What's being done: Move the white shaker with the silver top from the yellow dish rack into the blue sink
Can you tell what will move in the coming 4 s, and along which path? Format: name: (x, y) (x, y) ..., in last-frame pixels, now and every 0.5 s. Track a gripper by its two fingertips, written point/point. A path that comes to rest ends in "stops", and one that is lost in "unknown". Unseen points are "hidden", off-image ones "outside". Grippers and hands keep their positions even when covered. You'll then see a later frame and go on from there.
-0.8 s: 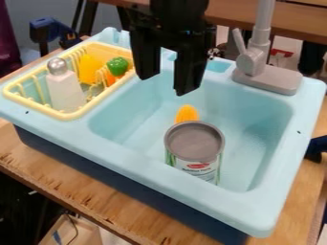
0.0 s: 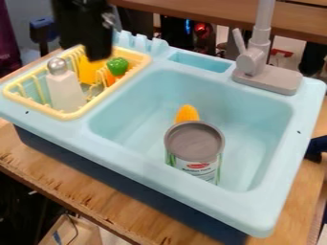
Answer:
white shaker with silver top: (65, 89) (65, 89) (65, 89) (66, 90) (65, 79) (74, 49) (120, 64) (134, 99) (133, 127)
black robot gripper: (72, 46)/(98, 58) (26, 38)/(47, 47) (25, 50)/(46, 64) (43, 65)/(64, 76) (49, 62)/(73, 71) (51, 29)/(81, 35) (99, 43)/(131, 52) (117, 80)/(147, 89) (119, 110)/(146, 120)

